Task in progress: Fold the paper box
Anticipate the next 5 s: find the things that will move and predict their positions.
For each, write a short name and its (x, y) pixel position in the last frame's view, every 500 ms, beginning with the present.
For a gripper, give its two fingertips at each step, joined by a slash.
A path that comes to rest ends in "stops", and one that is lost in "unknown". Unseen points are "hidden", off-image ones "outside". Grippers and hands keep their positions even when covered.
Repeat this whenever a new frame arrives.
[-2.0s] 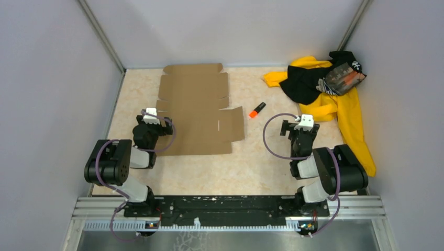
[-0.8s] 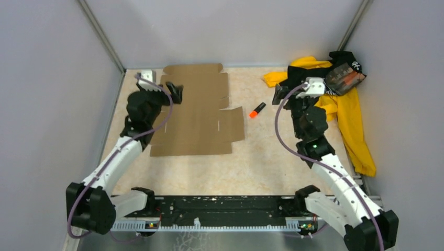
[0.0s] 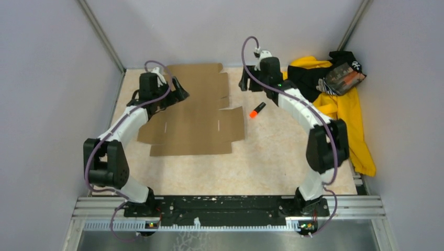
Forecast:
brown cardboard box blank: (192, 112) (192, 112) (192, 112) (192, 112) (192, 112) (192, 112) (196, 115) (209, 123) (214, 126) stops
robot's left gripper: (172, 101)/(187, 94) (153, 106)/(158, 102) (149, 102)/(149, 102) (143, 105)/(152, 98) (151, 112)/(160, 106) (152, 112)/(162, 106) (149, 115)/(163, 107) (151, 119)/(167, 109) (161, 122)/(176, 115) (161, 122)/(173, 116) (166, 120)/(166, 120)
robot's right gripper: (240, 85)/(252, 84) (238, 95)/(242, 96) (239, 97)/(241, 98) (241, 113)/(250, 113) (239, 122)/(248, 122) (233, 125)/(239, 125) (237, 128)/(238, 128) (254, 133)/(255, 133) (259, 141)/(268, 142) (260, 115)/(265, 115) (261, 117)/(263, 117)

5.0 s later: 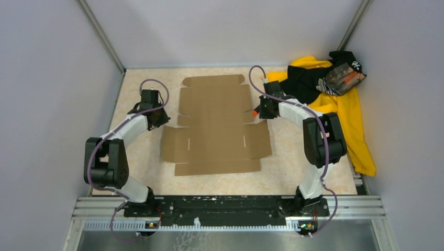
brown cardboard box blank: (216, 128) (216, 128) (216, 128) (217, 128) (219, 128) (220, 128) (220, 128) (220, 127) (217, 123) (213, 116) (212, 116)
robot's left gripper: (167, 120)/(167, 120) (171, 124)/(171, 124) (175, 119)/(175, 119) (182, 118)/(182, 118) (187, 113)/(187, 113) (193, 111)/(193, 111) (197, 115)/(197, 115) (198, 116)/(199, 116) (196, 110)/(196, 110) (189, 94)/(196, 93) (174, 102)/(192, 98)
robot's right gripper: (260, 117)/(263, 117) (258, 119)/(260, 119) (255, 116)/(257, 116) (252, 115)/(254, 115) (249, 116)/(251, 116) (242, 115)/(245, 115) (242, 117)/(244, 117) (242, 115)/(244, 115) (238, 111)/(241, 111) (231, 104)/(237, 104) (237, 102)/(247, 100)

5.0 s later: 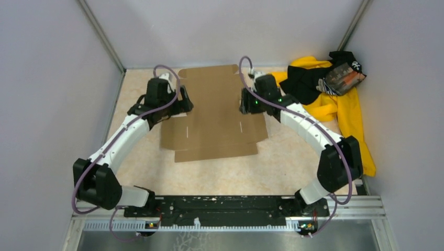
robot's left gripper: (175, 109)/(192, 105) (174, 134)/(174, 134) (171, 149)/(171, 149) (171, 158)/(171, 158) (174, 156)/(174, 156) (175, 156)/(175, 156) (175, 156)/(175, 156) (177, 154)/(177, 154) (179, 154)/(179, 154) (172, 159)/(186, 150) (175, 157)/(189, 148)
robot's right gripper: (240, 109)/(249, 108) (264, 141)/(265, 141) (266, 147)/(267, 147) (264, 148)/(265, 148) (260, 147)/(262, 147) (258, 147)/(259, 147) (254, 148)/(256, 148) (248, 146)/(250, 146) (244, 148)/(245, 148) (239, 144)/(240, 144) (237, 143)/(238, 143)

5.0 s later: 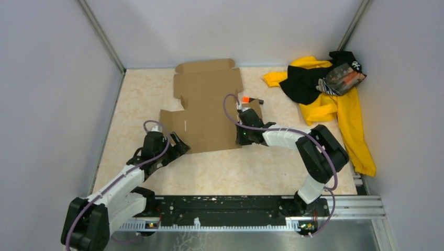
robot's left gripper: (175, 156)/(189, 148) (172, 156)/(185, 146) (169, 153)/(183, 143) (171, 150)/(184, 140) (171, 150)/(185, 140) (171, 152)/(185, 143) (171, 151)/(184, 142) (171, 151)/(184, 141) (180, 146)/(192, 137) (183, 147)/(194, 138) (185, 149)/(189, 147)

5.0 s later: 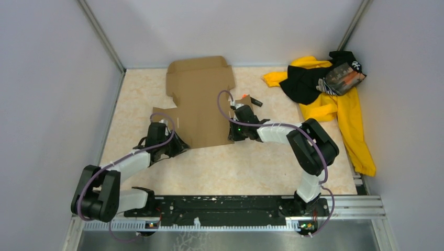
brown cardboard box blank: (202, 105) (206, 102) (210, 107) (210, 107) (210, 107) (210, 107) (210, 107) (212, 106) (214, 105) (215, 104) (216, 102)
robot's left gripper: (185, 149)/(189, 147) (183, 145)/(188, 143) (178, 140)/(186, 135) (163, 123)/(179, 116) (159, 130)/(174, 121) (152, 131)/(167, 121) (155, 132)/(165, 125) (160, 124)/(167, 120) (166, 122)/(168, 122) (174, 117)/(174, 117) (180, 114)/(180, 114)
robot's right gripper: (229, 139)/(230, 139) (229, 139)/(230, 139) (231, 143)/(235, 142) (231, 122)/(240, 119) (253, 115)/(265, 115) (253, 121)/(263, 122) (256, 120)/(263, 120) (255, 118)/(258, 118) (257, 116)/(257, 116) (253, 112)/(253, 112) (248, 109)/(248, 108)

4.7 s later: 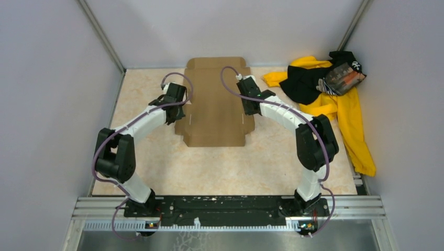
brown cardboard box blank: (216, 103) (217, 102) (216, 102) (215, 104) (214, 105) (214, 105) (214, 105) (214, 105) (209, 107) (203, 106) (197, 107)
robot's left gripper: (176, 116)/(176, 116) (184, 112)/(184, 112) (189, 113)/(189, 113) (191, 113)/(192, 113) (171, 104)/(190, 99) (171, 136)/(189, 130) (171, 141)/(188, 133) (170, 140)/(187, 132) (171, 141)/(188, 133) (177, 137)/(194, 130) (183, 123)/(202, 123)
robot's right gripper: (251, 111)/(252, 111) (245, 108)/(246, 108) (245, 108)/(245, 108) (244, 108)/(246, 108) (246, 107)/(258, 104) (246, 138)/(258, 135) (240, 137)/(249, 136) (239, 134)/(242, 134) (239, 132)/(240, 132) (235, 118)/(236, 118) (234, 114)/(234, 114)

